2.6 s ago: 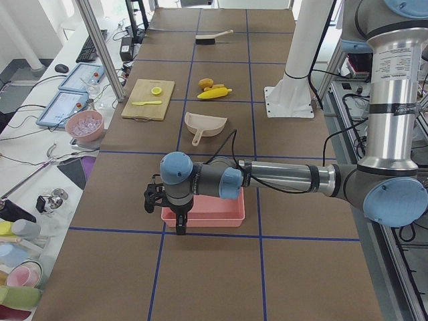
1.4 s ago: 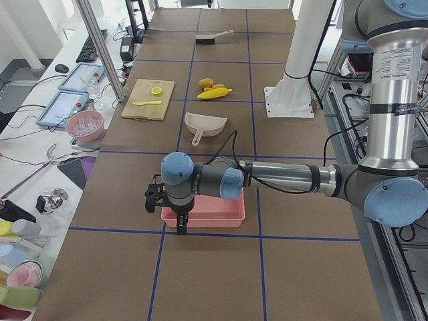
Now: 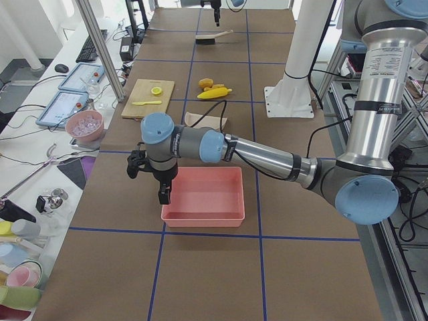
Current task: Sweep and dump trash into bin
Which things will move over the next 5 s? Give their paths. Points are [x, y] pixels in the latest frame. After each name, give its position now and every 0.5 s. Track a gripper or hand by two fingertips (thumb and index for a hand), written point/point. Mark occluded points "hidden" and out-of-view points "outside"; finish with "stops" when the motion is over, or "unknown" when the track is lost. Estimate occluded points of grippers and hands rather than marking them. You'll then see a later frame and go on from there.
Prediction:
beige dustpan: [205, 126] [205, 126] [205, 126] [205, 126] [205, 126] [205, 126] [205, 126] [205, 126] [205, 126] [198, 126] [196, 121]
hand brush with black bristles: [211, 37] [211, 37] [211, 37] [211, 37] [211, 37] [211, 37] [210, 37] [206, 35] [205, 36] [201, 40] [199, 43]
robot's left gripper: [166, 197]/[170, 175] [159, 166]/[169, 148] [163, 147]/[176, 131] [168, 133]/[184, 124] [179, 129]/[197, 124] [183, 131]/[200, 129] [187, 134]/[204, 132] [192, 137]/[209, 136] [191, 140]/[208, 139] [194, 141]/[204, 140] [196, 139]/[202, 138]
robot's right gripper: [221, 28]/[222, 21] [227, 29]/[229, 22] [225, 37]/[227, 30] [226, 40]/[228, 33] [230, 39]/[230, 32] [231, 38]/[231, 36] [228, 35]/[228, 33] [226, 31]/[226, 30] [226, 32]/[225, 30] [223, 33]/[222, 32] [220, 40]/[218, 39]

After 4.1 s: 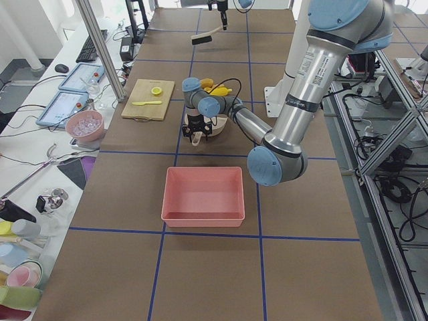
beige dustpan: [205, 126] [196, 126] [196, 119] [197, 113] [200, 111] [204, 109] [208, 108] [211, 108] stops
hand brush with black bristles: [205, 37] [200, 41] [198, 44] [197, 46] [198, 47] [199, 47] [199, 45] [199, 44] [206, 50] [212, 56] [217, 63]
robot's left gripper: [191, 141]/[207, 139] [195, 141]/[204, 140] [196, 137]/[202, 137] [194, 126]/[200, 126] [195, 123]/[201, 123] [202, 122]/[208, 122] [207, 121]/[212, 120] stops
robot's right gripper: [226, 32]/[226, 30] [222, 35]/[221, 34] [219, 40]/[218, 39] [218, 40]/[217, 39] [218, 41]/[217, 40] [220, 42]/[219, 41] [221, 39]/[220, 38] [222, 37]/[221, 36] [226, 42]/[226, 42] [231, 53]/[231, 52] [236, 61]/[235, 61]

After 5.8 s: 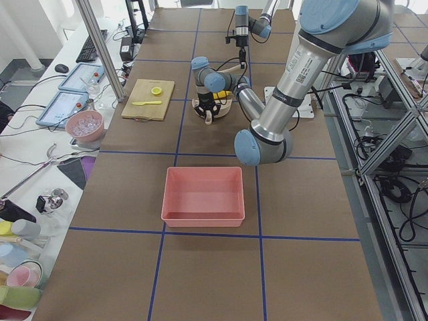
hand brush with black bristles: [223, 73] [227, 77] [231, 82] [229, 86] [220, 80] [211, 73] [206, 69] [211, 72] [215, 75] [218, 79] [221, 83]
robot's right gripper: [243, 71]/[243, 71] [247, 76]/[247, 76] [251, 81]/[250, 81] [250, 86]/[250, 86] [250, 88]/[249, 88] [239, 78]/[239, 77] [227, 66]/[227, 65] [227, 65]/[227, 64] [235, 73]/[235, 72] [240, 80]/[239, 79] [241, 86]/[241, 85]

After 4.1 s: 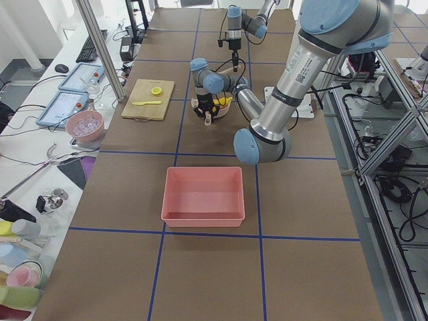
beige dustpan: [211, 108] [211, 108] [211, 108] [211, 107] [209, 106] [204, 102] [199, 96] [188, 87] [173, 90] [157, 104] [166, 123]
hand brush with black bristles: [217, 76] [219, 80] [221, 84] [222, 85] [217, 77] [211, 65] [203, 50] [200, 46] [203, 48] [207, 50] [209, 51]
yellow corn cob: [216, 102] [216, 102] [216, 102] [216, 102] [213, 101] [209, 97] [203, 92] [192, 84] [179, 87] [167, 99] [178, 116]
orange-brown potato: hidden hidden hidden [198, 101] [197, 100] [193, 96] [187, 90] [178, 80] [164, 83] [147, 98] [155, 119]
knobby ginger root: hidden hidden hidden hidden hidden hidden hidden [181, 76] [172, 84] [157, 97] [165, 117]
robot's left gripper: [207, 122]/[213, 122] [207, 123]/[213, 122] [207, 123]/[213, 122] [206, 122]/[212, 122] [205, 121]/[210, 120] [203, 118]/[209, 117] [198, 110]/[204, 109] [194, 101]/[200, 100] [181, 102]/[187, 101] [166, 114]/[173, 112] [180, 145]/[187, 142]
robot's right gripper: [237, 75]/[236, 74] [240, 82]/[240, 81] [241, 86]/[241, 85] [241, 86]/[241, 85] [236, 76]/[236, 75] [225, 56]/[225, 54] [224, 46]/[224, 44] [220, 46]/[221, 44] [222, 48]/[222, 46] stops

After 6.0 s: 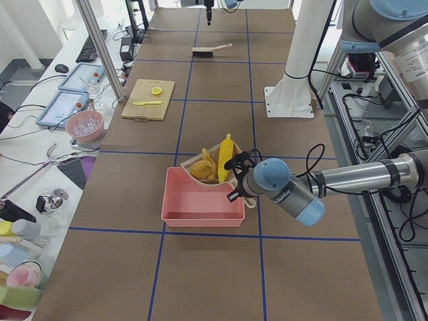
beige dustpan: [215, 169] [217, 183] [218, 194] [219, 202] [221, 203] [223, 205] [224, 208] [226, 210] [214, 206] [201, 202] [181, 190]
yellow corn cob: [225, 158] [227, 172] [227, 184] [227, 191] [230, 192] [231, 192] [229, 190] [226, 189] [227, 193] [229, 198] [229, 199]
orange-brown potato: [201, 170] [205, 185] [206, 197] [206, 203] [204, 197] [201, 195] [193, 199] [186, 204] hidden hidden [180, 205]
knobby ginger root: [209, 165] [212, 179] [213, 191] [213, 198] [216, 197] [217, 196] [212, 197] [207, 197] hidden hidden hidden
person's hand: outside [9, 117]/[8, 123] outside outside outside [65, 73]/[71, 77] [72, 72]/[78, 76] [79, 70]/[86, 74] [65, 71]/[71, 76] [47, 72]/[52, 77] [41, 72]/[45, 78]
robot's left gripper: [234, 193]/[240, 189] [241, 207]/[247, 202] [241, 218]/[247, 213] [242, 224]/[249, 218] [244, 221]/[250, 216] [248, 218]/[255, 213] [253, 217]/[260, 212] [252, 213]/[259, 209] [251, 212]/[258, 208] [237, 213]/[244, 209] [207, 205]/[214, 201]
robot's right gripper: [210, 28]/[209, 22] [214, 18]/[213, 12] [215, 14]/[214, 8] [215, 13]/[214, 7] [216, 12]/[215, 6] [219, 11]/[219, 4] [221, 10]/[221, 4] [222, 11]/[221, 4] [222, 11]/[222, 4] stops

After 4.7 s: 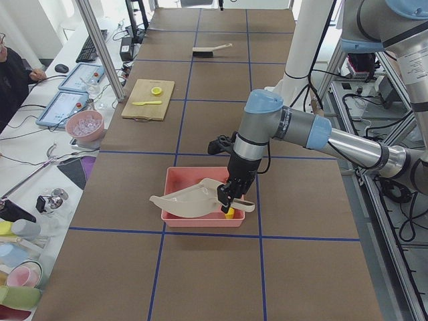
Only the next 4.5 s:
beige dustpan: [196, 200] [173, 184] [178, 160] [186, 135] [197, 116] [211, 106] [216, 107] [222, 107] [227, 108] [227, 108]
robot's left gripper: [226, 212]/[232, 208] [197, 197]/[204, 192] [187, 160]/[194, 156] [190, 139]/[198, 138] [195, 125]/[202, 125] [207, 117]/[213, 117] [211, 118]/[217, 117] [221, 119]/[227, 119] [227, 121]/[233, 121] [227, 121]/[233, 121]
robot's right gripper: [223, 13]/[224, 6] [224, 14]/[224, 7] [224, 14]/[224, 7] [221, 13]/[221, 7] [214, 11]/[214, 5] stops

